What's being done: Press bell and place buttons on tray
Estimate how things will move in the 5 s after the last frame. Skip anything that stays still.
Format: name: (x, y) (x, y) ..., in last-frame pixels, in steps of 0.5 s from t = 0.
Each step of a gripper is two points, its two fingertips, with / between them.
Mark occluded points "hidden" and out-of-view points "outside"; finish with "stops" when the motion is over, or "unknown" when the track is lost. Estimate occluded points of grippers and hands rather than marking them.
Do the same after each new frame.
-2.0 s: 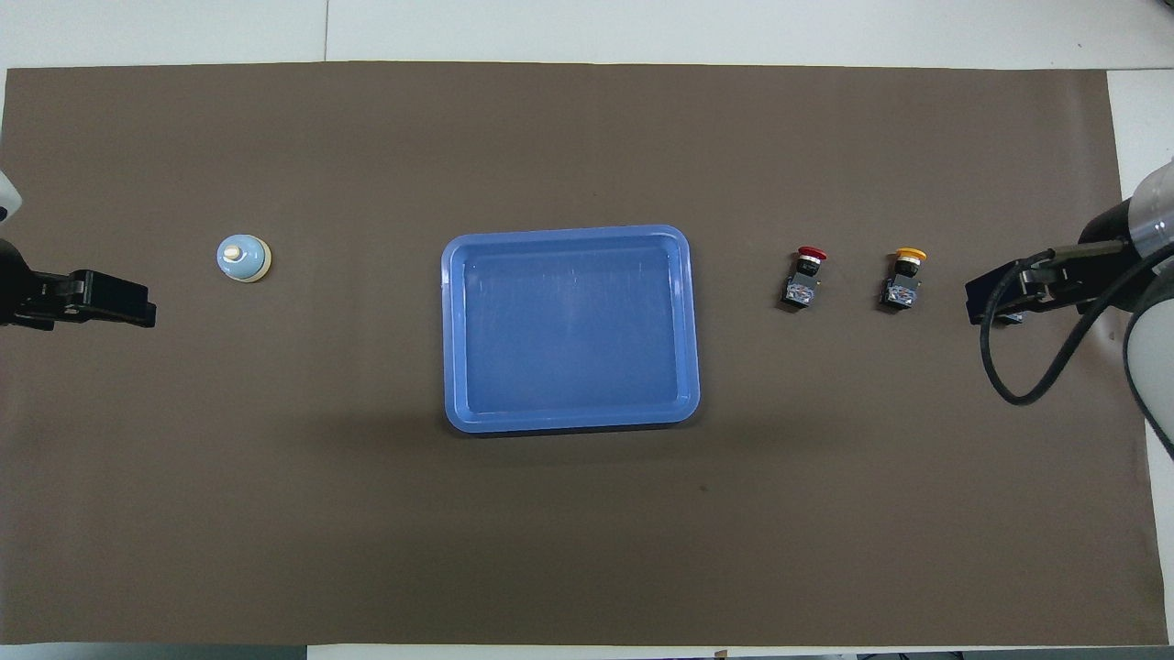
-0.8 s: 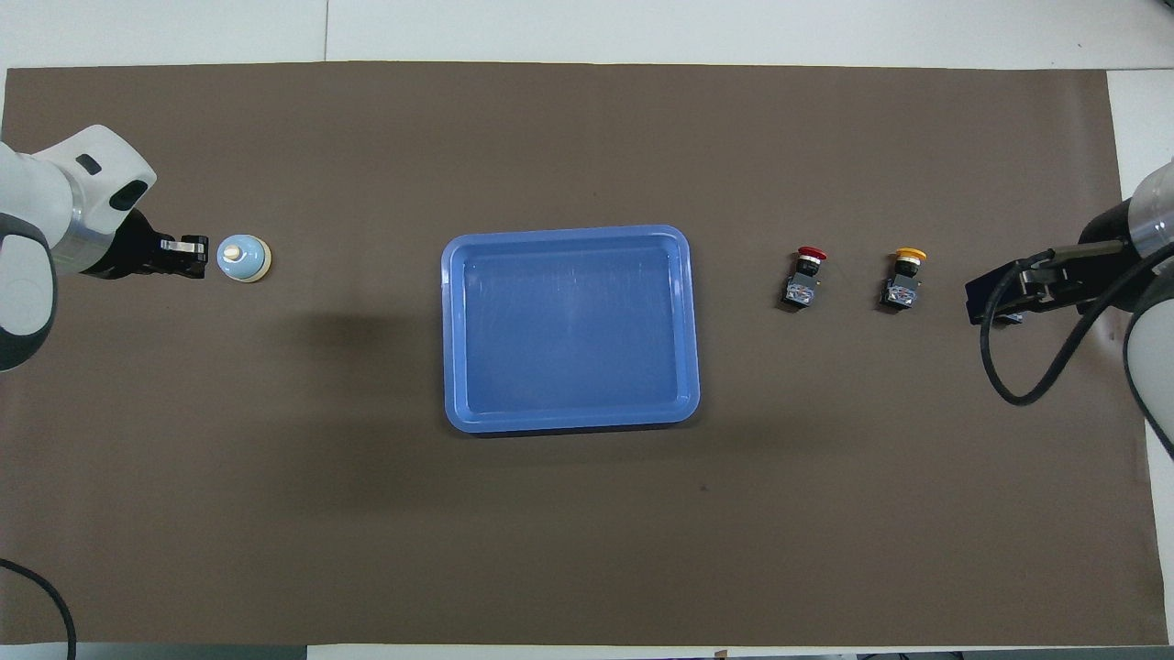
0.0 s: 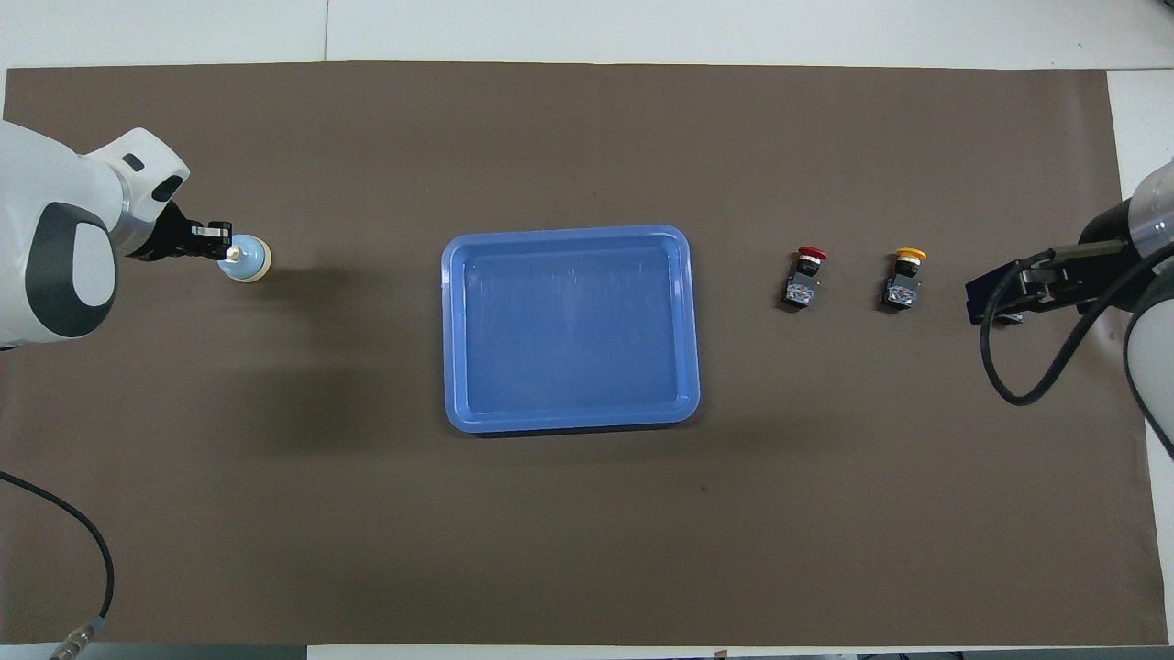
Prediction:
robot's left gripper: (209, 248)/(209, 248) (221, 249)/(221, 249) (212, 263)/(211, 263) (146, 286)/(90, 290) (104, 332)/(6, 338) (91, 314)/outside (95, 321)/outside stops
robot's right gripper: (1079, 301)/(977, 311) (1079, 301)/(977, 311) (1079, 301)/(977, 311) (1079, 301)/(977, 311) (1079, 301)/(977, 311) (1079, 301)/(977, 311) (1079, 301)/(977, 311) (1074, 302)/(972, 313) (1023, 296)/(929, 301) (892, 298)/(815, 294) (845, 302)/(780, 291)

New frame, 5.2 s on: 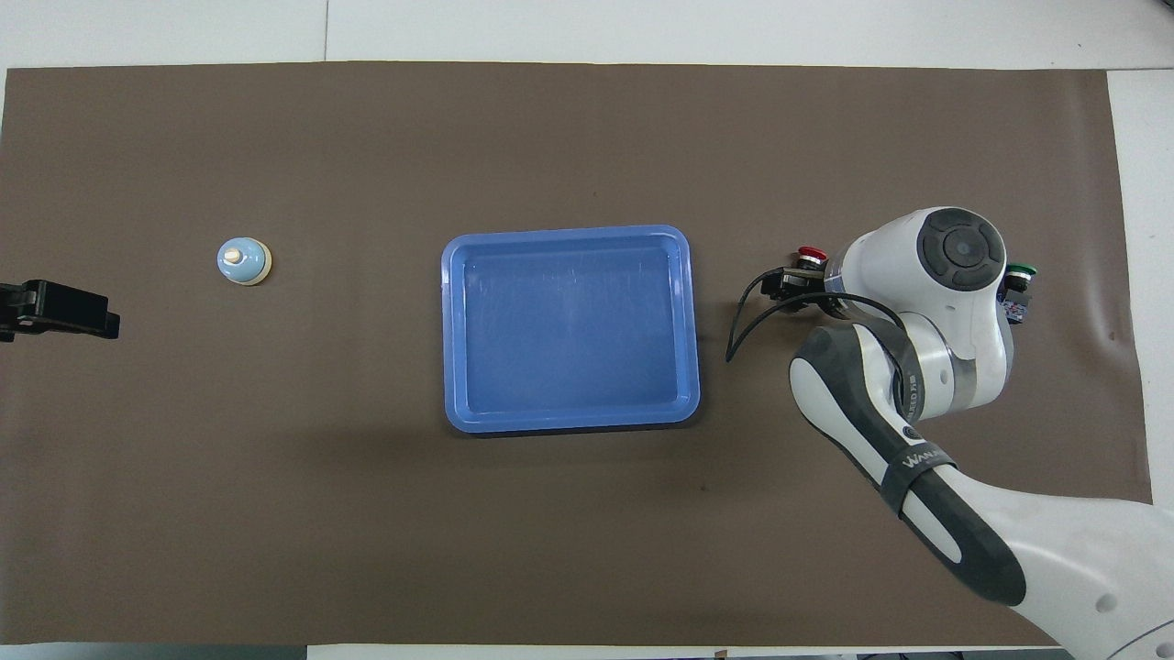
red push button: (803, 277) (803, 277) (807, 268) (771, 241) hidden hidden hidden (638, 323) stops
robot's right gripper: (839, 303)/(776, 292) (824, 301)/(780, 292) (816, 289)/(789, 284) (788, 267)/(757, 263) (685, 308)/(654, 306) (658, 330)/(630, 328) (655, 341)/(623, 338) (709, 320)/(642, 309) (875, 265)/(802, 251) (958, 274)/(887, 258) (944, 283)/(879, 267)

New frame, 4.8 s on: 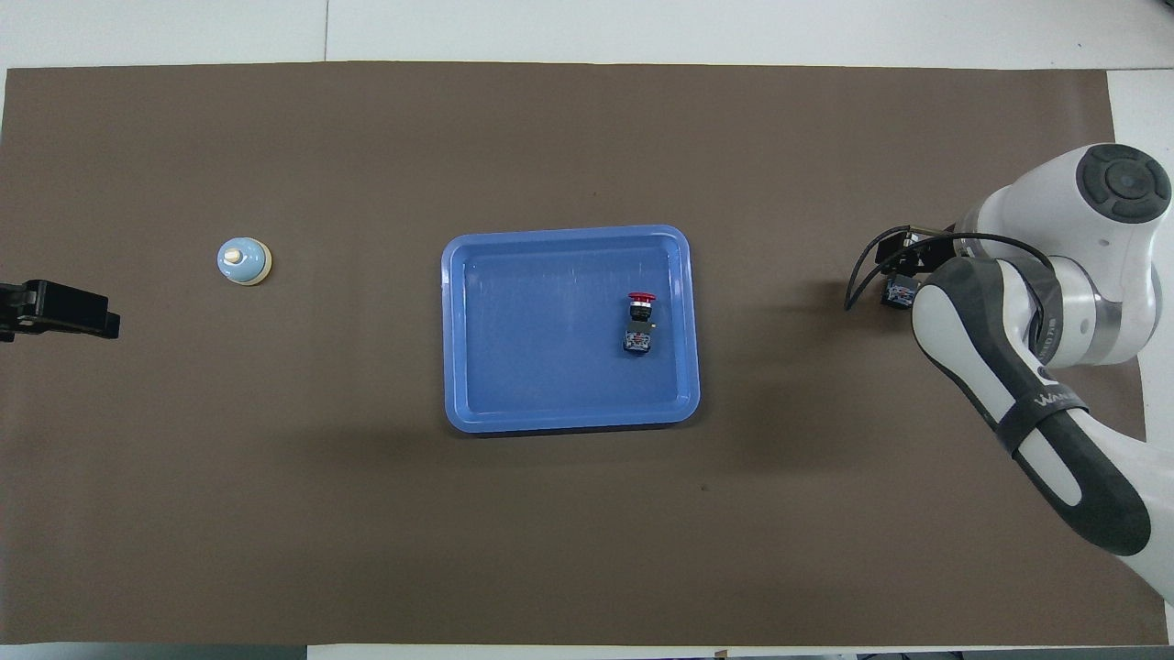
yellow push button: (903, 279) (903, 279) (903, 279) (892, 271) hidden hidden hidden hidden hidden hidden (576, 335)
robot's right gripper: (955, 282)/(888, 266) (937, 282)/(875, 267) (914, 283)/(885, 277) (906, 279)/(876, 274) (820, 264)/(787, 258) (663, 319)/(630, 311) (579, 351)/(549, 341) (588, 355)/(560, 346) (589, 354)/(558, 344) (663, 324)/(601, 296) (868, 261)/(792, 240)

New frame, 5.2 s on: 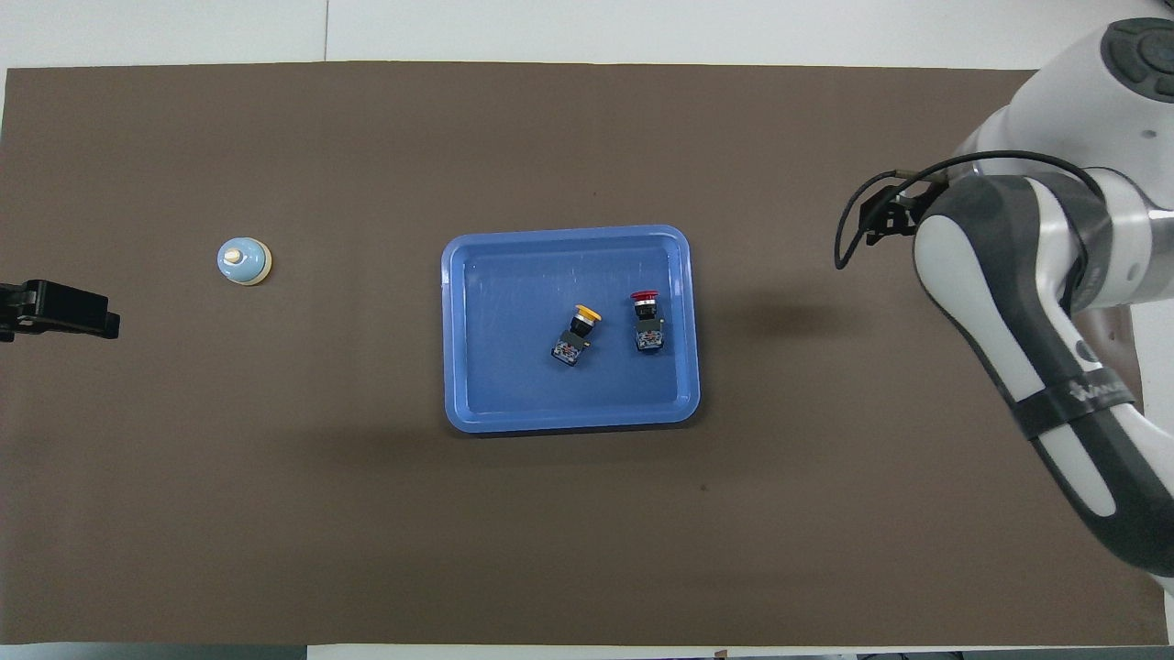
green push button: hidden (1013, 293) (1013, 293) (1013, 293) (1009, 292) (981, 284) hidden hidden hidden hidden hidden
robot's right gripper: (948, 249)/(870, 236) (1032, 274)/(958, 266) (1053, 291)/(983, 282) (1049, 299)/(986, 291) (1026, 300)/(996, 296) (991, 286)/(959, 285) (844, 261)/(809, 257) (668, 306)/(634, 299) (552, 360)/(520, 353) (532, 361)/(501, 354) (517, 381)/(487, 375)

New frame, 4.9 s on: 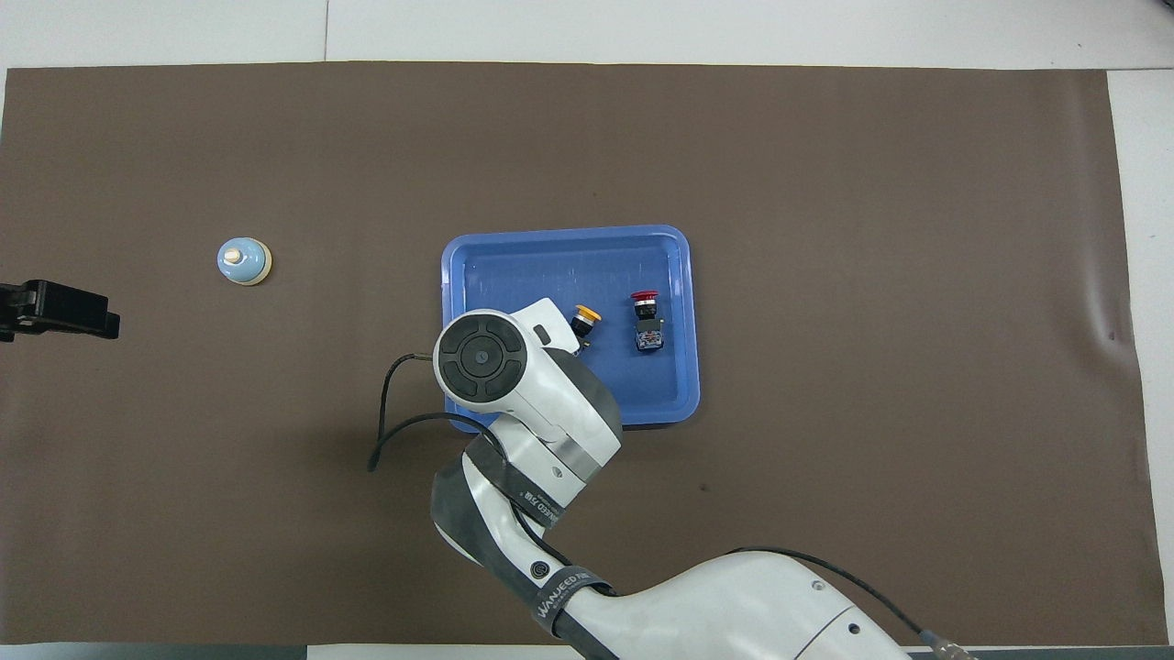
robot's left gripper: (94, 326)/outside (94, 326)/outside (94, 326)/outside (94, 326)/outside (113, 288)/(65, 290) (172, 243)/(172, 243) (198, 239)/(197, 239) (218, 237)/(217, 237) (220, 237)/(219, 237) (140, 209)/(139, 209) (78, 264)/(21, 268)
robot's right gripper: (517, 376)/(487, 370) (519, 387)/(487, 378) (556, 362)/(494, 337) (759, 260)/(683, 240) (912, 230)/(829, 233) (1047, 285)/(951, 293) (1110, 302)/(1007, 308) (1104, 301)/(1001, 309) (1126, 297)/(1019, 304) stops

